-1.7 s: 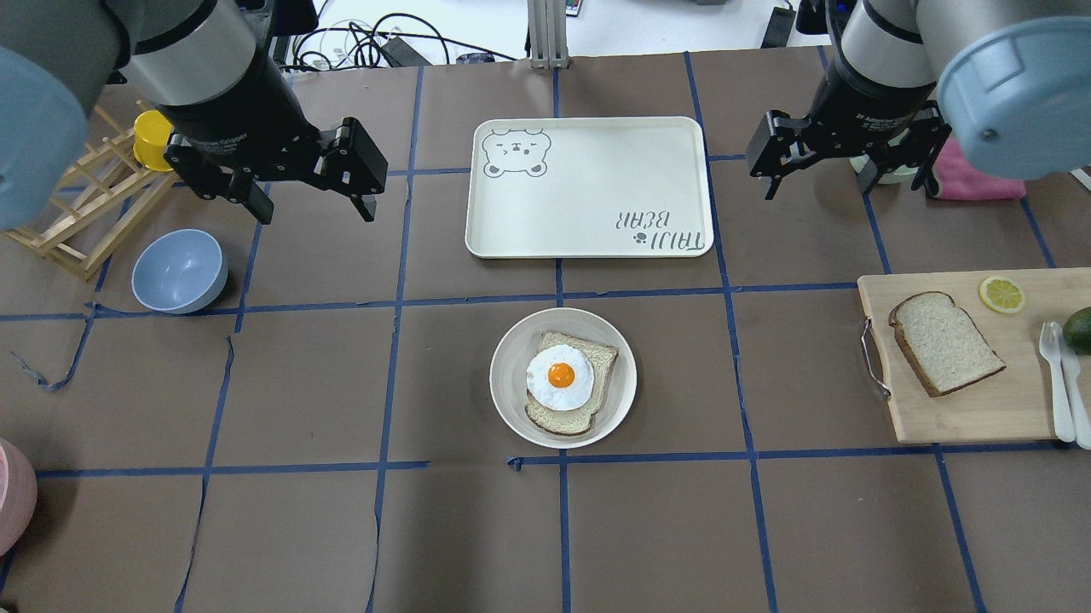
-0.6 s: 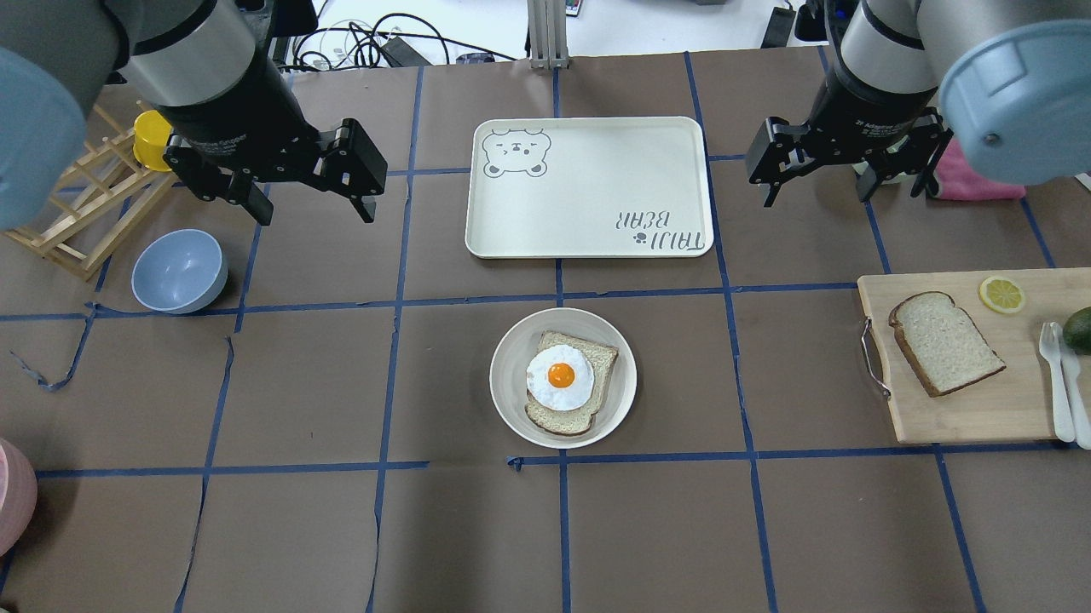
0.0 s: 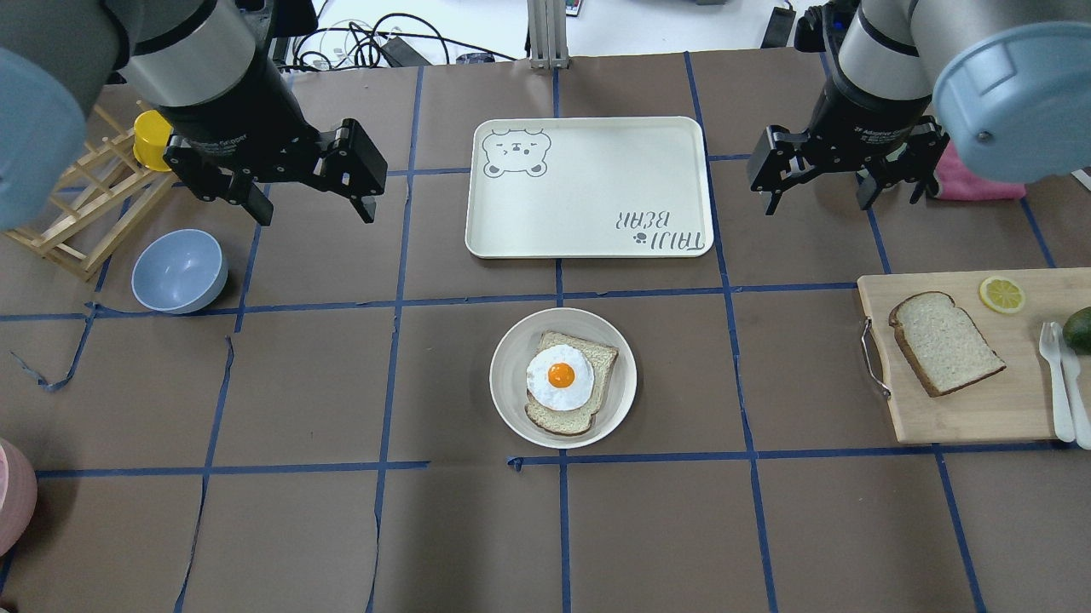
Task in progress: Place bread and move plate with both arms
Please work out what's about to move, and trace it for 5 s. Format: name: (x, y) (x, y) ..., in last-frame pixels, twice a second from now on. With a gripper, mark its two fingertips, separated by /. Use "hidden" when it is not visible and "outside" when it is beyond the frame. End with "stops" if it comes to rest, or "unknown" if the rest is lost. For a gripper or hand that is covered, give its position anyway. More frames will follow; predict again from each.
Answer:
robot's right gripper: (771, 206)/(858, 203) (768, 214)/(855, 210) (761, 230)/(846, 225) (764, 243)/(846, 236) (815, 252)/(885, 241) (864, 266)/(919, 253) (877, 302)/(928, 290) (885, 324)/(935, 313) (891, 335)/(936, 327) (902, 335)/(929, 330) (916, 328)/(921, 327)

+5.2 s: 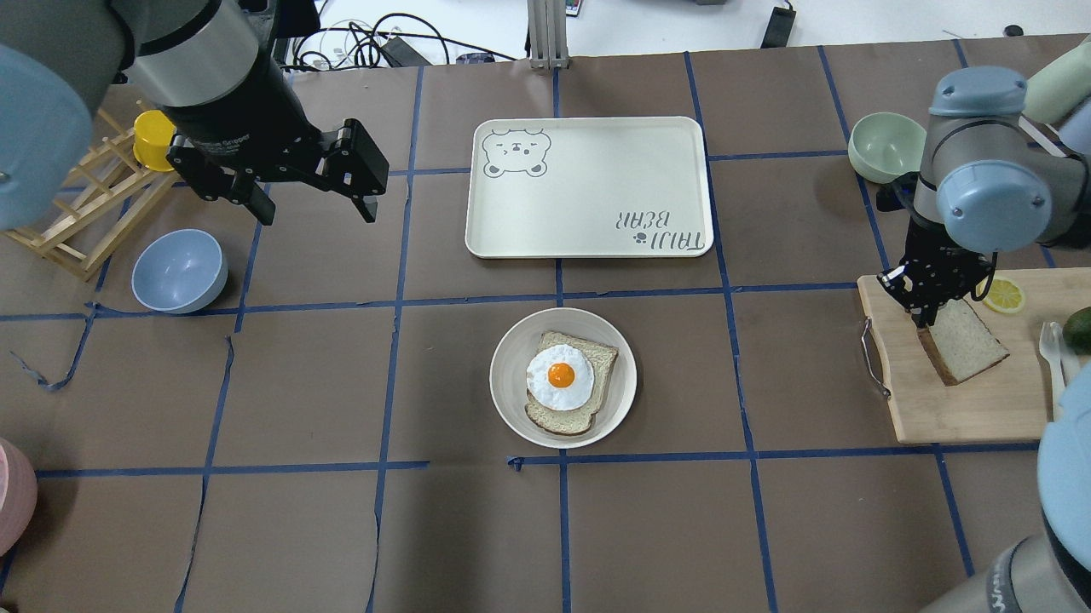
plain bread slice: (961, 337) (964, 322) (948, 300) (839, 312) (690, 348) (630, 367) (604, 371) (579, 375) stops
robot's right gripper: (922, 321)/(927, 320) (942, 298)/(946, 297) (917, 274)/(921, 273) (789, 285)/(794, 285) (654, 322)/(659, 323) (583, 340)/(587, 341) (564, 343)/(568, 345) (551, 343)/(554, 345) (539, 340)/(550, 346) (520, 308)/(570, 335) (553, 270)/(618, 290)

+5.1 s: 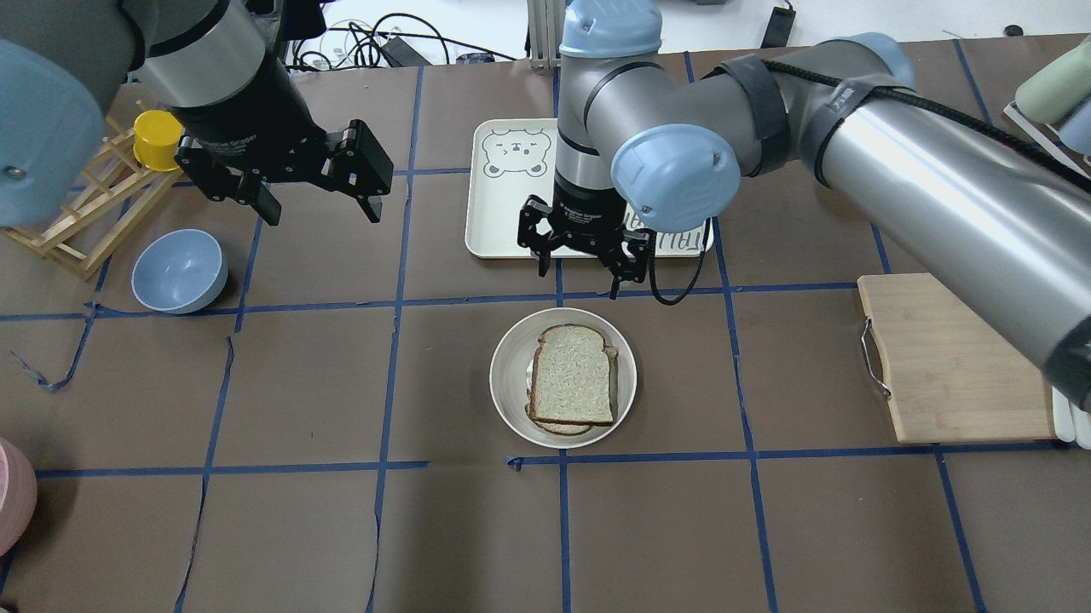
plain bread slice: (573, 375) (573, 375) (573, 375) (573, 375) (573, 375) (573, 375) (570, 374) (567, 372) (565, 369) (573, 355) (580, 326)
round white plate: (563, 376) (563, 376) (563, 376) (563, 376) (563, 376) (563, 376) (561, 376) (559, 376) (556, 372) (560, 359) (565, 332)
bread slice with fried egg: (569, 381) (569, 381) (569, 381) (569, 381) (569, 381) (569, 381) (568, 381) (565, 381) (561, 377) (567, 364) (573, 338)
robot's left gripper: (287, 217)/(378, 213) (332, 251)/(411, 245) (375, 310)/(443, 303) (416, 338)/(478, 334) (436, 347)/(495, 344) (449, 357)/(503, 355) (458, 372)/(506, 370) (480, 374)/(489, 373) (485, 372)/(490, 372) (493, 361)/(496, 360) (496, 339)/(499, 338)
robot's right gripper: (567, 264)/(636, 281) (677, 238)/(758, 232) (714, 221)/(797, 211) (718, 214)/(803, 203) (728, 204)/(815, 194) (734, 198)/(823, 187) (737, 193)/(826, 182) (757, 184)/(847, 177) stops

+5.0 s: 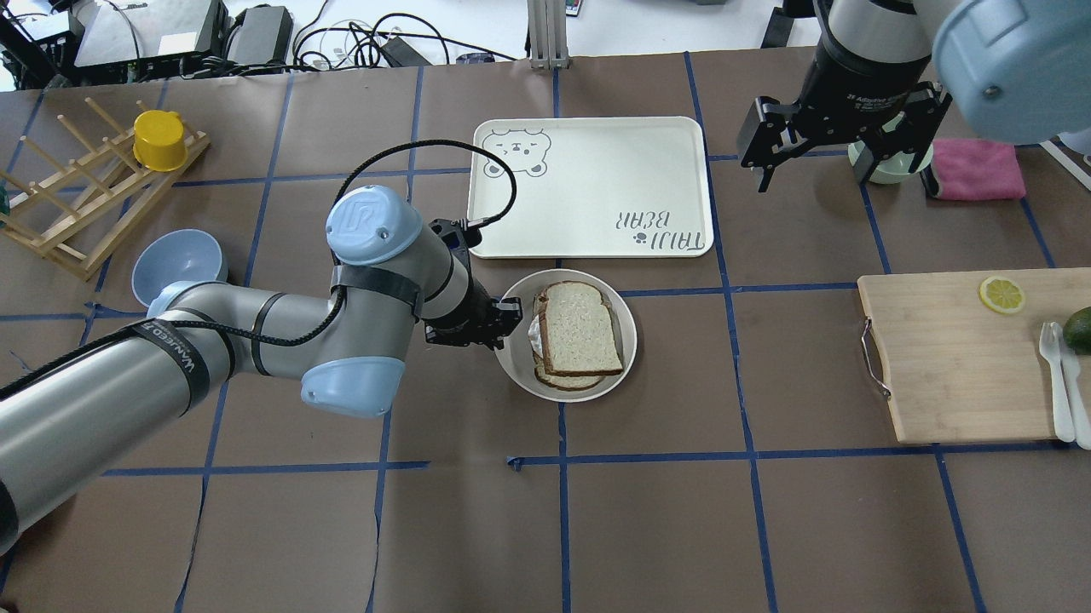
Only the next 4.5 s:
plain bread slice: (580, 329) (583, 284) (586, 223) (590, 170) stops
round white plate: (564, 335) (569, 290) (573, 231) (576, 179) stops
bread slice with fried egg: (573, 341) (576, 296) (579, 236) (582, 184) stops
robot's left gripper: (497, 341)/(499, 341) (499, 291)/(501, 291) (503, 233)/(506, 232) (510, 185)/(512, 184) (512, 185)/(514, 185) (497, 185)/(523, 175) (455, 183)/(511, 165) (403, 190)/(474, 173) (351, 194)/(434, 187) (325, 205)/(412, 202)

